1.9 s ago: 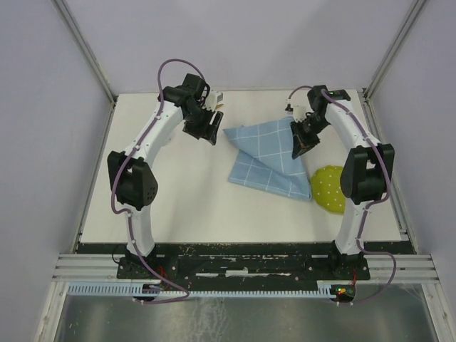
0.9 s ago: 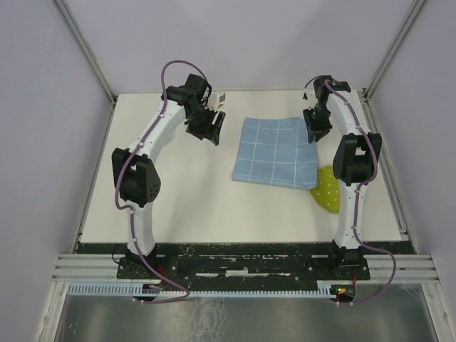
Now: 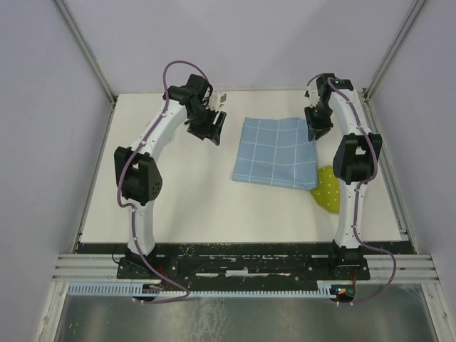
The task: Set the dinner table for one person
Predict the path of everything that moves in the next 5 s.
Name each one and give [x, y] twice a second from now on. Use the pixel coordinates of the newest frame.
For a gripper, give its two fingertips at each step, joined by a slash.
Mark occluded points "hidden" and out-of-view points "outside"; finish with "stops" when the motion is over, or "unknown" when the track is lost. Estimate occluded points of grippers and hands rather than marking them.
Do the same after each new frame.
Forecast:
blue checked cloth: [276, 153] [276, 153] [276, 153] [276, 154] [276, 155] [264, 165] [260, 166] stops
robot's left gripper: [205, 139]/[219, 144] [208, 138]/[221, 143] [255, 142]/[255, 142] [264, 154]/[264, 154] [259, 163]/[259, 163] [237, 187]/[237, 187] [231, 185]/[231, 185] [210, 134]/[210, 134] [203, 134]/[203, 134] [197, 135]/[202, 136] [197, 130]/[201, 132]
robot's right gripper: [311, 140]/[316, 139] [308, 148]/[312, 148] [319, 145]/[324, 144] [344, 141]/[350, 141] [345, 141]/[350, 142] [342, 140]/[347, 140] [331, 141]/[336, 142] [292, 150]/[296, 150] [292, 140]/[298, 140] [288, 145]/[292, 145] [284, 143]/[284, 143]

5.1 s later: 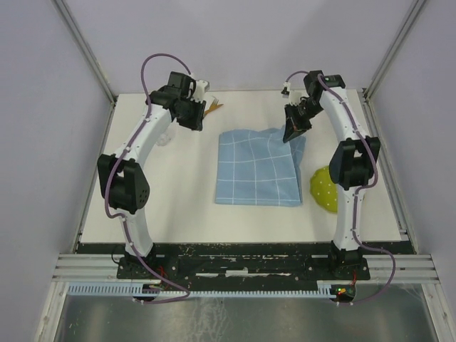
robot's left gripper: [197, 127]/[201, 128] [201, 119]/[205, 120] [201, 117]/[205, 119] [200, 130]/[203, 131] [199, 132]/[202, 133] [199, 129]/[202, 130] [199, 128]/[202, 129] [200, 128]/[202, 129] [199, 128]/[202, 129] [200, 129]/[203, 130] [196, 125]/[203, 127]
robot's right gripper: [284, 141]/[284, 141] [284, 144]/[284, 144] [283, 142]/[283, 142] [284, 157]/[284, 157] [280, 192]/[280, 192] [280, 194]/[280, 194] [281, 149]/[281, 149] [301, 137]/[301, 137] [294, 138]/[294, 138] [288, 135]/[288, 135] [297, 138]/[307, 135]

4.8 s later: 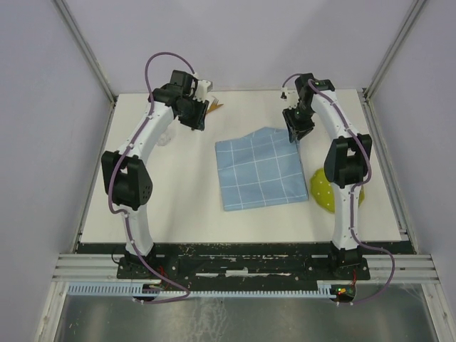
blue checked cloth: [261, 170] [261, 170] [261, 170] [261, 170] [261, 170] [261, 170] [261, 170] [261, 170] [260, 170] [258, 171] [270, 156]
robot's left gripper: [198, 126]/[203, 128] [195, 126]/[201, 129] [194, 131]/[200, 134] [190, 130]/[197, 133] [188, 129]/[195, 133] stops
robot's right gripper: [291, 141]/[298, 139] [296, 146]/[307, 143] [290, 163]/[300, 162] [290, 168]/[300, 167] [296, 170]/[306, 169] [293, 167]/[302, 167] [294, 169]/[303, 169] [295, 160]/[305, 160] [294, 167]/[303, 167] [291, 174]/[293, 175] [297, 164]/[297, 164]

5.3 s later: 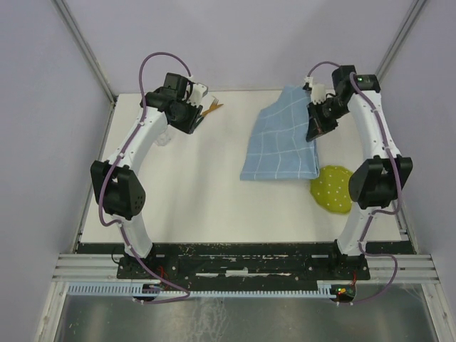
blue checked cloth: [283, 139] [271, 142] [259, 146] [275, 143] [311, 136] [308, 143] [257, 164] [257, 147] [262, 123] [259, 144] [285, 148]
robot's left gripper: [186, 128]/[192, 131] [186, 122]/[192, 126] [185, 123]/[192, 127] [184, 125]/[190, 128] [187, 124]/[194, 127] [182, 130]/[188, 133] stops
robot's right gripper: [307, 139]/[307, 139] [327, 109]/[327, 109] [274, 126]/[274, 126] [284, 127]/[284, 127] [341, 126]/[341, 126] [292, 124]/[292, 124] [252, 153]/[252, 153] [251, 122]/[251, 122] [252, 85]/[252, 85] [282, 112]/[282, 112] [274, 99]/[274, 99]

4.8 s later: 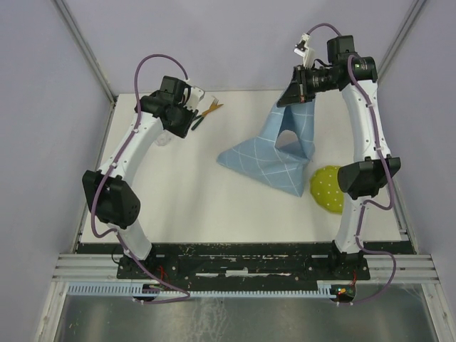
blue checked cloth: [279, 152] [301, 138] [323, 124] [342, 106] [333, 110] [328, 123] [329, 128] [333, 128] [334, 128] [333, 129] [326, 126]
robot's left gripper: [179, 131]/[185, 134] [179, 131]/[185, 134] [182, 126]/[187, 130] [186, 126]/[191, 129] [224, 104]/[238, 116] [271, 95]/[286, 109] [304, 90]/[322, 102] [306, 99]/[329, 113] [312, 126]/[332, 143] [313, 131]/[332, 148] [311, 138]/[311, 138]
robot's right gripper: [277, 103]/[277, 103] [287, 90]/[287, 90] [345, 69]/[345, 69] [368, 45]/[368, 45] [355, 49]/[355, 49] [348, 72]/[348, 72] [345, 79]/[345, 79] [345, 80]/[345, 80] [346, 82]/[346, 82] [346, 83]/[346, 83] [347, 86]/[347, 86]

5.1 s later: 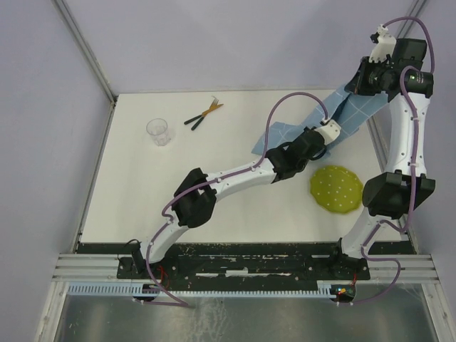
blue checked cloth: [324, 125] [303, 122] [300, 118] [296, 129] [294, 138] [297, 131] [317, 122] [324, 119] [291, 139] [298, 162] [329, 131]
robot's left gripper: [306, 138]/[306, 138] [266, 86]/[266, 86] [261, 94]/[261, 94] [259, 102]/[259, 102] [260, 106]/[260, 106] [260, 107]/[260, 107] [225, 93]/[225, 93] [223, 92]/[223, 92] [213, 88]/[213, 88] stops
robot's right gripper: [347, 87]/[347, 87] [333, 88]/[333, 88] [329, 86]/[329, 86] [326, 98]/[326, 98] [324, 110]/[324, 110] [332, 96]/[332, 96] [368, 84]/[368, 84] [356, 77]/[356, 77] [314, 87]/[314, 87] [325, 106]/[325, 106] [359, 73]/[359, 73]

